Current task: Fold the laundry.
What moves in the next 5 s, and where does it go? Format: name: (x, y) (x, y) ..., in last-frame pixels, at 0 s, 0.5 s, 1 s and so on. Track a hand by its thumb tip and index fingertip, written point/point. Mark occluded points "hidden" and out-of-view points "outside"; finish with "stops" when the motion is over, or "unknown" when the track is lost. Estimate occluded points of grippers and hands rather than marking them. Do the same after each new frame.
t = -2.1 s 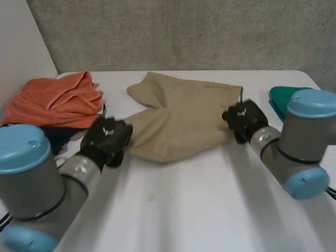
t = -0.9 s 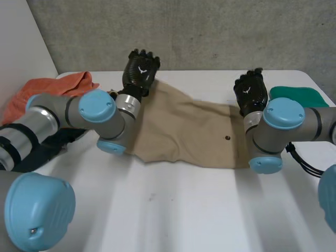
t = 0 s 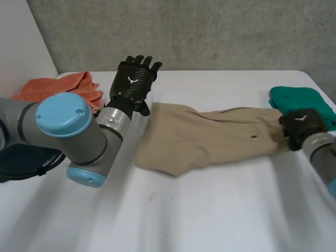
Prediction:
khaki shorts: (210, 137) (190, 131) (183, 146) (185, 146) (184, 144) (183, 142) (193, 117) (306, 45) (311, 94) stops
left robot hand: (146, 113)/(160, 64) (134, 102)/(142, 46) (142, 99)/(148, 42) (165, 160)/(173, 118) (175, 146)/(195, 98) (184, 132)/(217, 79) (183, 119)/(219, 62) (187, 96)/(225, 28) (187, 106)/(223, 42) (181, 98)/(214, 37) (94, 52)/(106, 17)
right robot hand: (289, 143)/(282, 128) (168, 138)/(156, 126) (189, 139)/(172, 89) (210, 160)/(198, 122) (203, 160)/(192, 128) (197, 160)/(185, 133) (204, 120)/(195, 96) (326, 55)/(326, 34) (329, 106)/(329, 87) outside (304, 65)/(294, 22)

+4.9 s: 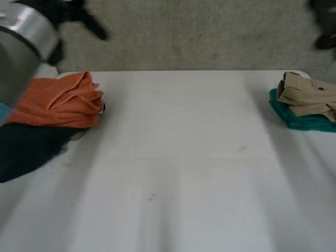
orange towel: (57, 102) (63, 102) (105, 116) (146, 131) (188, 145) (184, 118) (181, 90) (187, 111) (184, 151) (185, 151) (195, 127)
left robot hand: (105, 37)/(118, 0) (50, 111)/(57, 86) (83, 132)/(91, 102) (117, 153)/(124, 119) (151, 174)/(158, 136) (144, 115)/(148, 87) (138, 55)/(139, 39) (144, 72)/(148, 52) (129, 145)/(135, 102) (121, 153)/(124, 131) (88, 100)/(93, 85)
right robot hand: (317, 45)/(310, 3) (253, 142)/(230, 99) (248, 146)/(227, 104) (242, 150)/(224, 109) (237, 154)/(220, 113) (241, 111)/(229, 80) (246, 67)/(237, 46) (246, 78)/(238, 64) (251, 126)/(240, 109) (249, 128)/(239, 113) (284, 87)/(274, 73)

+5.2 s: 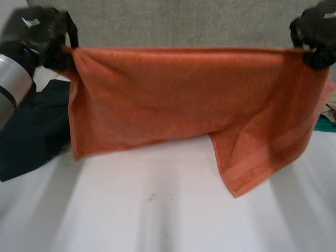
orange towel: (202, 110) (202, 38) (192, 102) (188, 125) (187, 127) (187, 127) (187, 126) (188, 127) (192, 134) (196, 141) (198, 145)
left robot hand: (68, 63)/(75, 47) outside (107, 141)/(114, 127) (98, 148)/(108, 123) (94, 145)/(102, 127) (94, 139)/(100, 128) (94, 132)/(101, 121) (94, 126)/(101, 114) (93, 124)/(101, 112) (93, 122)/(101, 110) (94, 125)/(104, 105)
right robot hand: (307, 59)/(297, 46) outside (254, 144)/(243, 127) (253, 149)/(241, 131) (253, 152)/(242, 126) (257, 150)/(245, 122) (264, 146)/(250, 122) (272, 142)/(256, 122) (282, 137)/(269, 119) (292, 131)/(282, 116) (299, 136)/(291, 120)

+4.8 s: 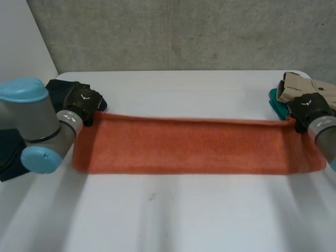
orange towel: (198, 145) (198, 144) (198, 144) (242, 151) (202, 151) (183, 154) (178, 158) (178, 160) (177, 162) (174, 160) (175, 143)
left robot hand: (92, 121)/(101, 109) (97, 130)/(109, 100) (101, 139)/(116, 93) (98, 135)/(114, 88) (103, 139)/(118, 90) (110, 139)/(126, 89) (120, 138)/(136, 86) (151, 145)/(164, 91) (163, 179)/(167, 130) (159, 155)/(172, 104) (169, 140)/(193, 88)
right robot hand: (298, 128)/(290, 114) (302, 149)/(291, 128) (307, 164)/(296, 142) outside (138, 168)/(129, 155) (139, 172)/(130, 159) (142, 179)/(132, 166) (185, 161)/(175, 126) (204, 168)/(189, 125) (202, 167)/(179, 124) (195, 151)/(176, 118)

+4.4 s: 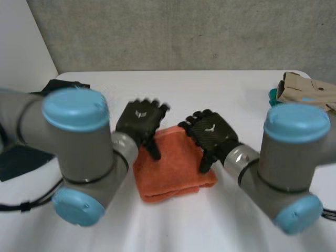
khaki shorts: (312, 96) (312, 96) (312, 96) (312, 97) (311, 102) stops
orange towel: (174, 164) (175, 146) (176, 129) (222, 80) (298, 87) (313, 89) stops
dark navy shorts: (46, 127) (46, 127) (46, 127) (46, 127) (46, 127) (48, 125) (49, 123) (51, 120) (80, 128) (116, 138) (151, 148)
left robot hand: (158, 157)/(167, 108) (167, 143)/(188, 91) (176, 129)/(209, 75) (175, 110)/(211, 50) (178, 118)/(216, 60) (145, 118)/(175, 72) (103, 117)/(123, 85) (61, 116)/(71, 97) (75, 138)/(83, 114) (102, 165)/(112, 132) (130, 193)/(140, 150)
right robot hand: (203, 170)/(180, 125) (196, 154)/(176, 119) (189, 139)/(173, 113) (240, 84)/(231, 58) (317, 103)/(313, 78) (311, 120)/(302, 90) (283, 138)/(269, 101) (255, 155)/(236, 111) (244, 159)/(222, 115) (236, 159)/(213, 117) (229, 159)/(204, 120)

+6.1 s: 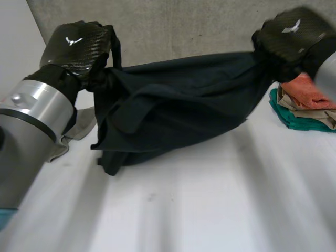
dark navy shorts: (173, 105) (181, 66) (173, 89) (165, 122) (166, 128) (168, 128) (174, 140) (183, 162) (184, 138) (185, 133) (185, 132)
left robot hand: (109, 84)/(118, 71) outside (111, 113)/(119, 100) (110, 143)/(120, 122) (111, 171)/(123, 145) (116, 166)/(126, 147) (122, 171)/(133, 155) (130, 174)/(146, 153) (139, 113)/(151, 75) (139, 114)/(151, 69) (138, 123)/(150, 77)
right robot hand: (270, 71)/(256, 50) outside (229, 138)/(218, 119) (227, 148)/(216, 128) (226, 157)/(215, 137) (226, 157)/(215, 137) (234, 167)/(222, 147) (244, 173)/(232, 155) (228, 115)/(219, 87) (239, 130)/(232, 108) (250, 150)/(243, 134)

